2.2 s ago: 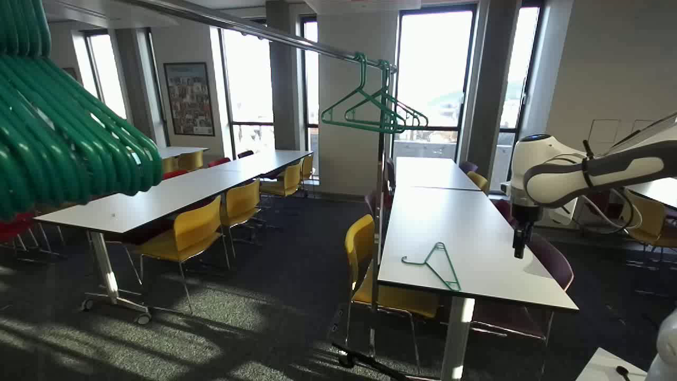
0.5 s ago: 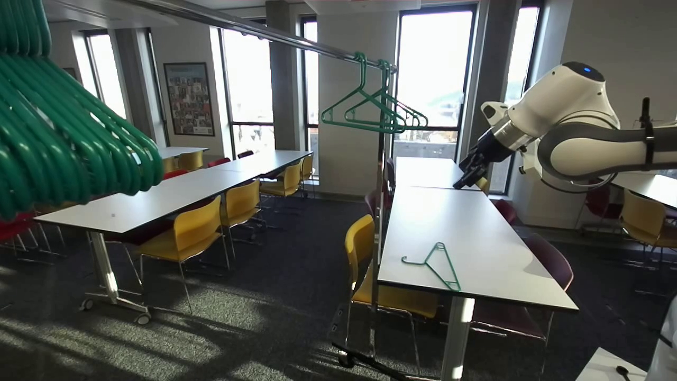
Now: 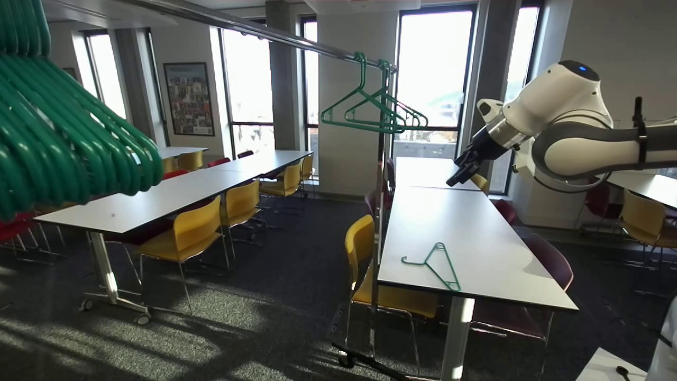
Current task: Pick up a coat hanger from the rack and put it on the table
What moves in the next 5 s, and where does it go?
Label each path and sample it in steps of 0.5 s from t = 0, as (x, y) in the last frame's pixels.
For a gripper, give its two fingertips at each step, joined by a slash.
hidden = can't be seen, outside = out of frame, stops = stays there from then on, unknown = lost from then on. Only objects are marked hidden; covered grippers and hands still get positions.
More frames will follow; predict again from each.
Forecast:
gripper: (455, 164)/(448, 183) (420, 134)/(407, 148) (406, 127)/(391, 139) (405, 121)/(390, 131) (404, 121)/(390, 128) (397, 125)/(392, 127) (394, 127)/(394, 127) (396, 126)/(391, 129) (402, 123)/(388, 130) (399, 122)/(384, 131) (388, 122)/(374, 134)

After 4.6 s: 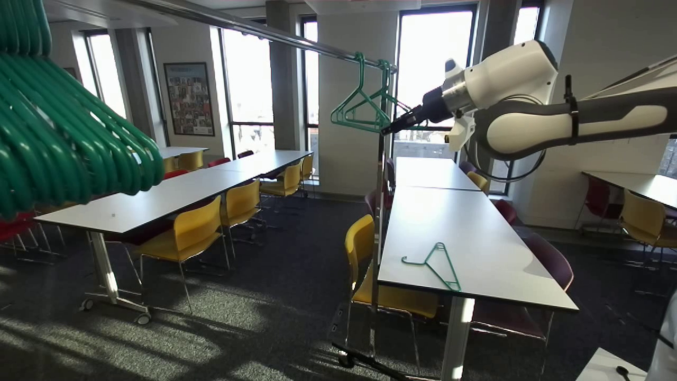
gripper: (396, 122)/(382, 132) (388, 122)/(375, 134) (405, 117)/(388, 129) (402, 123)/(383, 135) (390, 122)/(370, 135) (385, 119)/(365, 132) (382, 119)/(361, 133) (389, 120)/(369, 133) (392, 122)/(372, 135) (388, 120)/(368, 133) (383, 115)/(364, 131)

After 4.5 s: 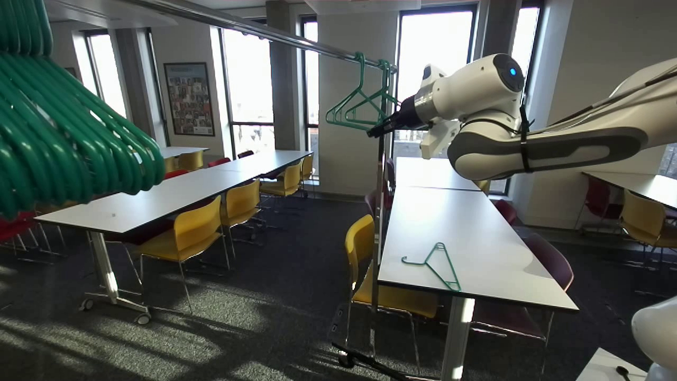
gripper: (388, 120)/(368, 133) (384, 116)/(364, 131) (383, 115)/(364, 131) (384, 122)/(365, 137) (385, 125)/(367, 139) (379, 129)/(369, 137) (376, 131)/(373, 133) (381, 123)/(371, 132) (393, 108)/(374, 122) (387, 113)/(378, 119) (382, 116)/(382, 116)

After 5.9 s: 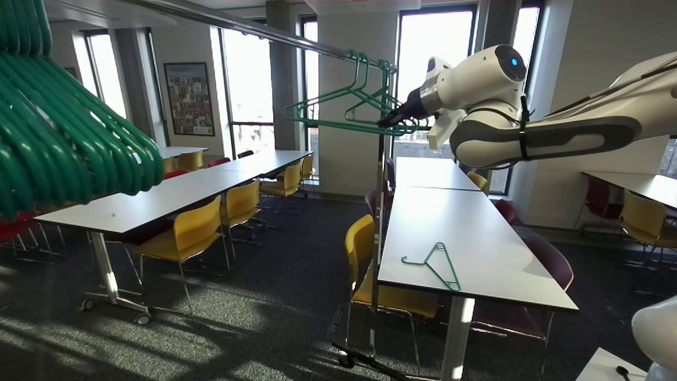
green plastic coat hanger: (352, 105) (353, 104) (354, 104) (359, 105) (358, 104) (358, 101) (354, 97) (351, 83) (340, 102) (373, 170) (403, 208)
gripper: (390, 115)/(378, 124) (399, 108)/(381, 122) (406, 102)/(387, 115) (415, 102)/(397, 115) (399, 116)/(389, 124) (389, 122)/(387, 123) (391, 116)/(391, 117) (396, 97)/(395, 98) (391, 122)/(391, 123) (413, 179)/(413, 180) (457, 214)/(457, 216)

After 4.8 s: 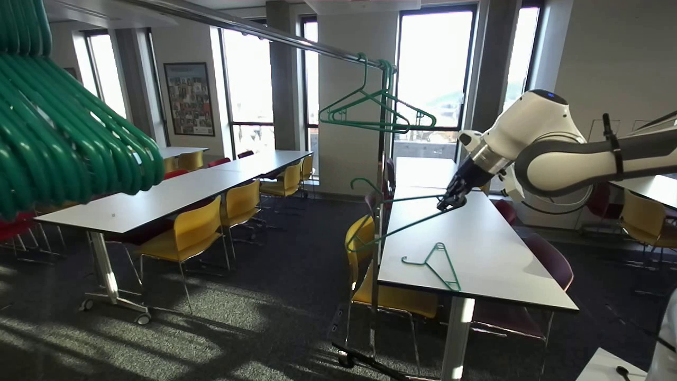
green plastic coat hanger: (392, 212) (418, 203) (444, 195) (467, 187) (455, 181) (446, 184) (445, 187) (449, 196) (450, 197) (443, 206) (439, 224)
gripper: (439, 207)/(439, 208) (479, 210)/(480, 211) (502, 187)/(502, 189) (491, 167)/(491, 169) (477, 167)/(477, 168) (468, 172)/(467, 174) (469, 190)/(469, 191) (472, 205)/(471, 206) (472, 206)/(471, 207) (467, 210)/(466, 211) (459, 230)/(458, 231)

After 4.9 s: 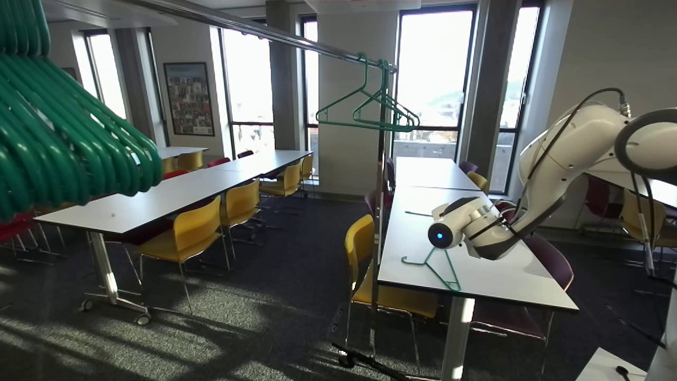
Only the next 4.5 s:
green plastic coat hanger: (439, 221) (438, 233) (437, 243) (440, 251) (441, 257) (441, 261) stops
gripper: (462, 225)/(462, 226) (452, 238)/(451, 239) (457, 245)/(457, 246) (460, 248)/(460, 249) (461, 250)/(461, 255) (458, 254)/(458, 270) (447, 256)/(442, 274) (440, 244)/(434, 259) (421, 252)/(415, 267) (448, 252)/(440, 266)

